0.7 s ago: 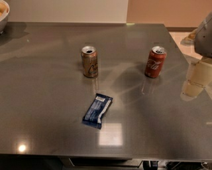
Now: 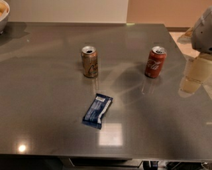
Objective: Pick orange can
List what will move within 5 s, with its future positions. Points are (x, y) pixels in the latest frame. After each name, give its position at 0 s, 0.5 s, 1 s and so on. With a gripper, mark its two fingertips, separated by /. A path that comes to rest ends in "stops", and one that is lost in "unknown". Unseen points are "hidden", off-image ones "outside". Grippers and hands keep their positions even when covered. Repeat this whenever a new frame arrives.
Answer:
orange can: (90, 62) (90, 62) (90, 62) (90, 62) (90, 62) (90, 62) (90, 62) (90, 62) (90, 61) (92, 59) (95, 52)
robot gripper: (183, 95)/(179, 41) (164, 82)/(161, 34) (139, 72)/(141, 29) (120, 70)/(127, 31) (106, 69)/(115, 33) (96, 69)/(106, 36) (85, 68)/(96, 39) (84, 68)/(94, 40) (85, 65)/(92, 45) (87, 60)/(92, 47) (91, 53)/(95, 41)

